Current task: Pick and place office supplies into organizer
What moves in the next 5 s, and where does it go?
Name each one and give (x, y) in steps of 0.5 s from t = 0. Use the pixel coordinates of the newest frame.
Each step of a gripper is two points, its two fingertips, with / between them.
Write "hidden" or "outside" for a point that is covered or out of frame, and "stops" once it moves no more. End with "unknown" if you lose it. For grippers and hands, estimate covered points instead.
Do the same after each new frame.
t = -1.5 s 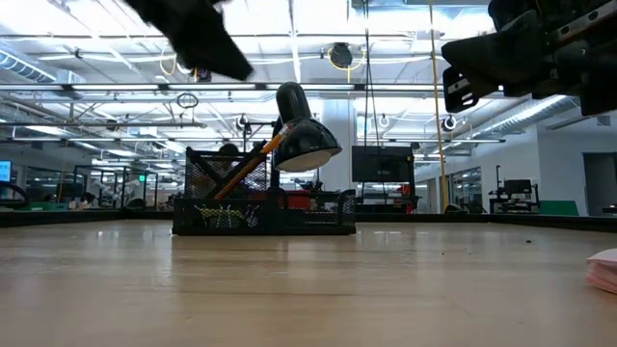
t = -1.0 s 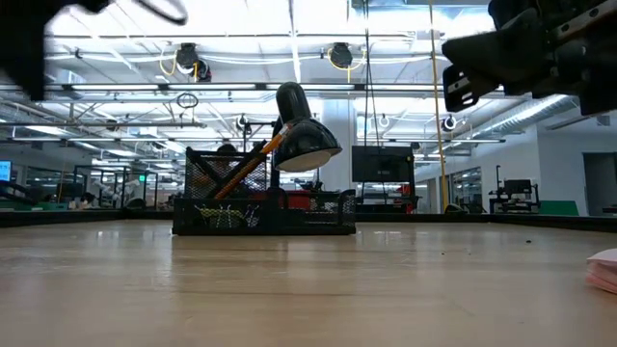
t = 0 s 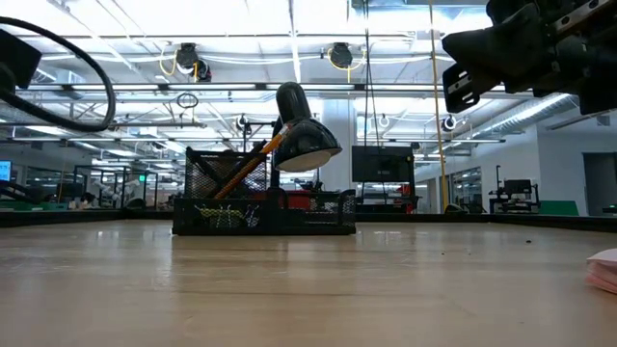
red-handled scissors: hidden hidden hidden hidden hidden hidden hidden hidden (34, 185) (112, 62) (200, 5)
robot's left gripper: outside outside outside outside outside outside outside outside (51, 210)/(54, 208) (163, 35)/(165, 32) outside
robot's right gripper: (444, 40)/(444, 40) (444, 41)/(444, 42) (444, 42)/(443, 42) (444, 42)/(443, 42) (444, 41)/(443, 42) (444, 42)/(443, 42) (444, 42)/(443, 42) (444, 42)/(443, 43) (444, 42)/(443, 43) (443, 39)/(443, 39) (443, 25)/(442, 26)

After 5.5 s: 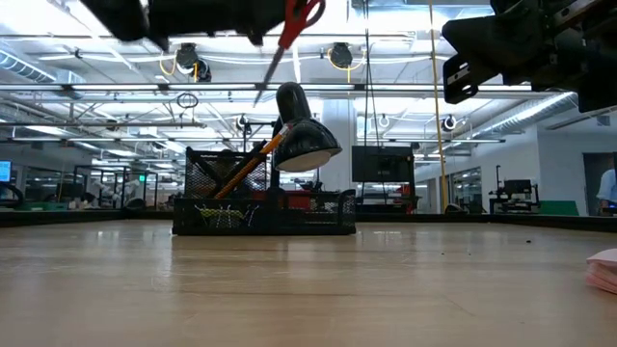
red-handled scissors: (288, 35) (259, 58) (251, 86) (258, 118) (258, 133) (256, 143) (254, 153) (256, 120) (258, 154) stops
robot's left gripper: outside (259, 22)/(257, 20) (265, 50)/(264, 47) (277, 89)/(277, 87) (281, 113)/(282, 111) (283, 125)/(283, 123) (285, 123)/(287, 116) (275, 79)/(278, 68) (267, 137)/(272, 132) (261, 66)/(266, 57) (254, 39)/(252, 35)
robot's right gripper: (444, 26)/(443, 26) (444, 28)/(443, 28) (433, 35)/(432, 35) (431, 30)/(430, 30) (431, 29)/(431, 30) (431, 29)/(431, 30) (431, 29)/(431, 30) (431, 35)/(431, 35) (431, 28)/(431, 29) (434, 26)/(434, 26) (447, 51)/(446, 51)

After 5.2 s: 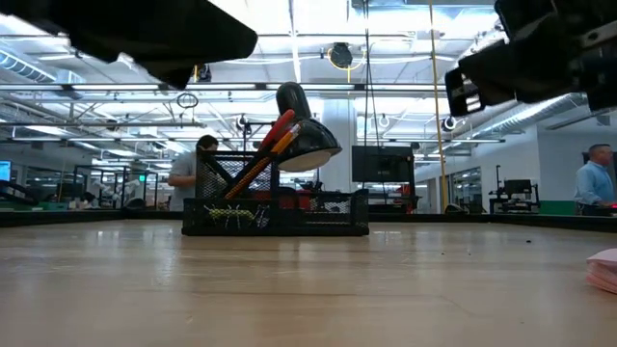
pink sticky notes: (607, 263) (607, 263) (607, 263) (608, 263) (609, 264) (578, 271) (481, 254) (460, 248) stops
pink sticky notes: (607, 280) (607, 280) (607, 280) (608, 281) (609, 281) (577, 288) (479, 267) (455, 262) stops
robot's left gripper: (258, 39)/(256, 36) (295, 47)/(294, 46) (310, 64)/(310, 62) (311, 77)/(310, 74) (311, 75)/(311, 72) (308, 81)/(307, 79) (304, 94)/(304, 92) (301, 95)/(299, 92) (339, 151)/(339, 150) (389, 169)/(392, 168) (386, 192)/(388, 192)
robot's right gripper: (462, 61)/(460, 62) (580, 6)/(501, 42) outside outside outside outside (460, 269)/(441, 264) (432, 198)/(405, 192) (470, 217)/(403, 175) (594, 253)/(480, 199) (576, 280)/(475, 217)

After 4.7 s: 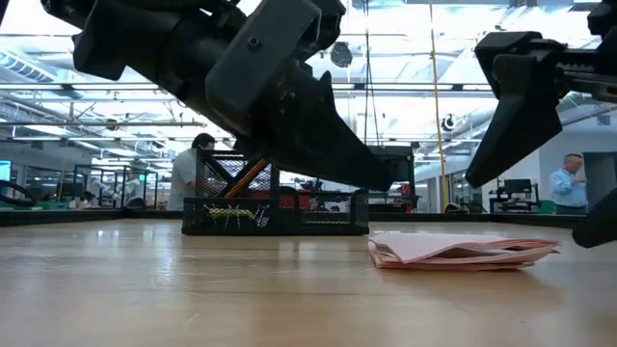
pink sticky notes: (461, 247) (461, 247) (462, 250) (463, 253) (449, 229) (412, 165) (369, 142) (331, 177) (320, 200) (325, 206) (325, 221)
robot's left gripper: (388, 178)/(391, 178) (384, 214)/(387, 215) (407, 261)/(410, 263) (405, 265)/(407, 267) (417, 234)/(419, 234) (337, 101)/(338, 99) (312, 87)/(311, 86) (284, 71)/(281, 69) (275, 72)/(272, 72) stops
robot's right gripper: (577, 238)/(475, 186) (562, 293)/(469, 225) (539, 297)/(459, 231) (551, 324)/(501, 284) (509, 288)/(507, 287) (453, 177)/(453, 177) (373, 130)/(373, 130) (323, 169)/(323, 169) (327, 195)/(327, 194) (326, 203)/(323, 197) (333, 194)/(326, 175)

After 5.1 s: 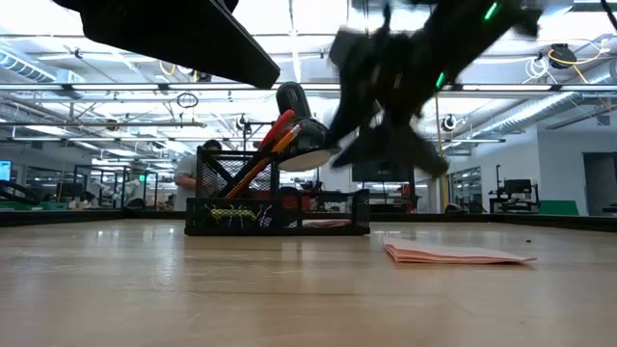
pink sticky notes: (453, 254) (453, 254) (453, 254) (472, 254) (472, 254) (456, 254) (452, 257) (451, 257) (453, 258) (461, 259) (467, 258)
robot's left gripper: (278, 74)/(275, 73) (362, 153)/(362, 154) (407, 177)/(410, 178) (425, 255)/(429, 257) (421, 264)/(425, 266) (421, 266)/(424, 269) (431, 168)/(434, 167) (418, 187)/(421, 187) (410, 230)/(413, 231) (414, 267)/(418, 269) (415, 269)/(418, 271)
robot's right gripper: (332, 171)/(324, 153) (422, 94)/(395, 77) (481, 219)/(439, 181) (559, 261)/(492, 219) (561, 312)/(507, 269) (524, 293)/(521, 290) (478, 194)/(478, 194) (586, 270)/(559, 254) (583, 293)/(522, 248) (590, 305)/(532, 262) (582, 316)/(547, 289)

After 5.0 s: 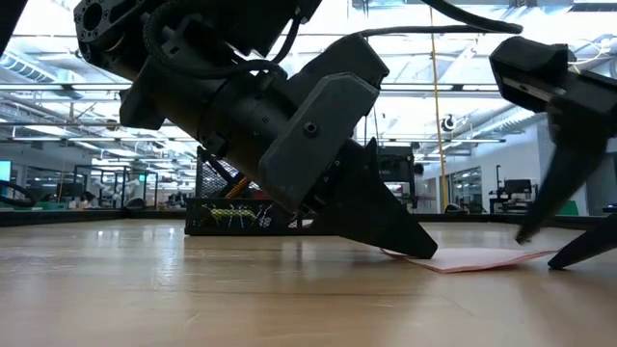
pink sticky notes: (467, 258) (445, 248) (378, 128) (356, 157) (334, 187) (320, 206) (320, 206) (325, 200) (330, 216) stops
robot's left gripper: (415, 269)/(418, 271) (419, 227)/(422, 229) (317, 117)/(314, 115) (279, 122)/(275, 121) (266, 133)/(261, 133) (261, 138)/(256, 138) (262, 137)/(256, 137) (262, 136)/(257, 136) (264, 135)/(259, 134) (229, 124)/(219, 125) (264, 24)/(263, 24)
robot's right gripper: (582, 316)/(547, 289) (520, 256)/(520, 256) (425, 120)/(425, 120) (356, 152)/(356, 152) (335, 181)/(335, 181) (338, 199)/(338, 199) (339, 204)/(335, 194) (344, 180)/(337, 163) (354, 176)/(346, 159) (361, 115)/(357, 109) (411, 46)/(411, 46)

